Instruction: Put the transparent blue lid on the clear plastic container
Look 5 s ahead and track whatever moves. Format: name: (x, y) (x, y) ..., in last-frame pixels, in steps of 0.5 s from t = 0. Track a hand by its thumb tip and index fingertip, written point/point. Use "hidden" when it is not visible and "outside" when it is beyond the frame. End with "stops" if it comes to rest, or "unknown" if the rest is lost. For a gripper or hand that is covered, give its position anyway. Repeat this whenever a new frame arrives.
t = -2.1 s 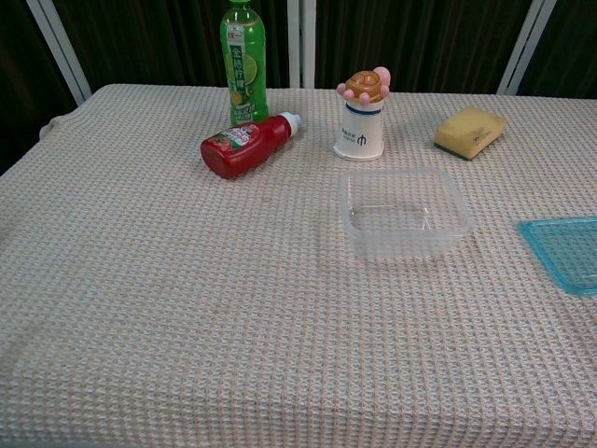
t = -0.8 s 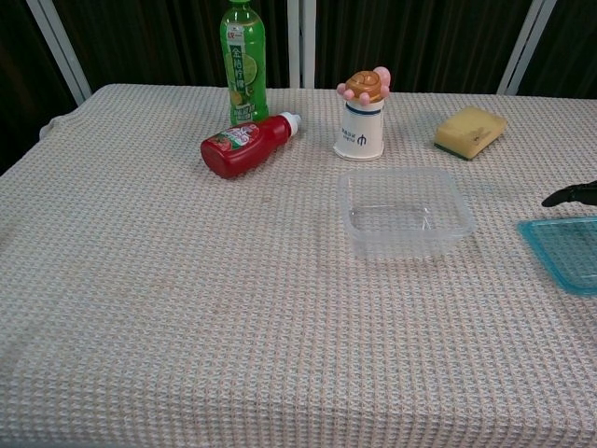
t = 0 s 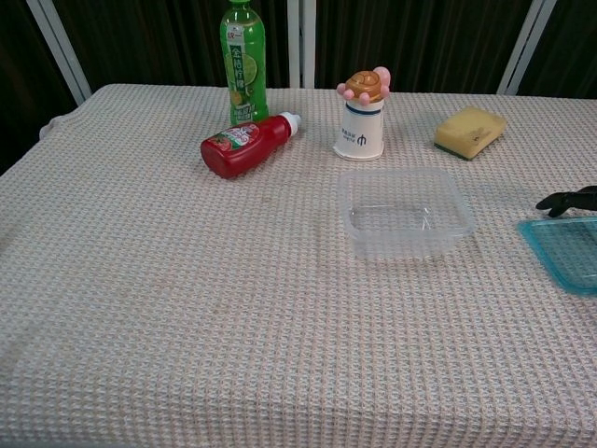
transparent blue lid: (595, 254) (595, 216) (530, 180) (449, 182) (410, 196) (407, 199) (412, 201) (412, 202) (418, 206) (426, 210) (413, 204)
right robot hand: (595, 301)/(537, 207) (595, 259)/(561, 159) (543, 226)/(484, 118) (450, 224)/(401, 123) (403, 238)/(367, 140) (397, 240)/(362, 146) (402, 243)/(368, 149) (403, 244)/(369, 150) (411, 252)/(373, 153) (415, 255)/(377, 153) (404, 249)/(364, 148)

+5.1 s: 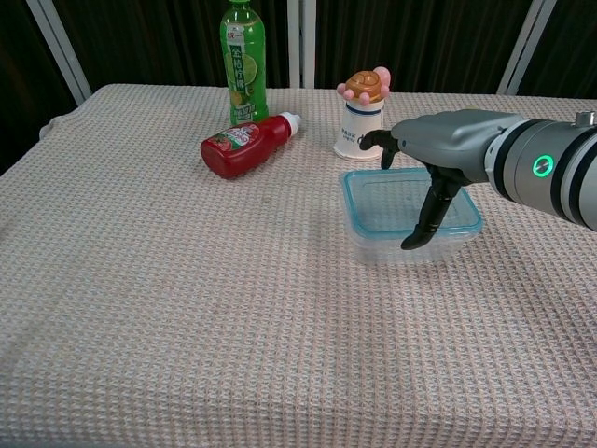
right robot hand: (402, 247)/(361, 147) (406, 250)/(359, 152) (419, 257)/(367, 159) (406, 227)/(356, 119) (381, 231)/(348, 156) (377, 226)/(348, 161) (382, 231)/(350, 156) (379, 229)/(348, 157) (376, 227)/(349, 163) (377, 230)/(349, 167) (406, 230)/(371, 146)

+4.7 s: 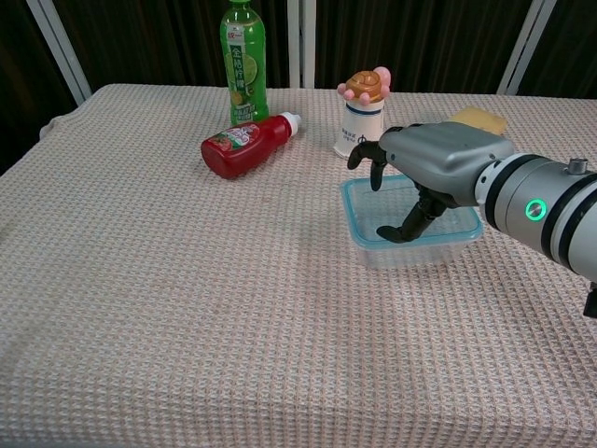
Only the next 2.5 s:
right robot hand: (377, 231)/(350, 168) (421, 230)/(382, 136) (434, 228)/(400, 144) (439, 224)/(408, 151) (442, 227)/(407, 139) outside

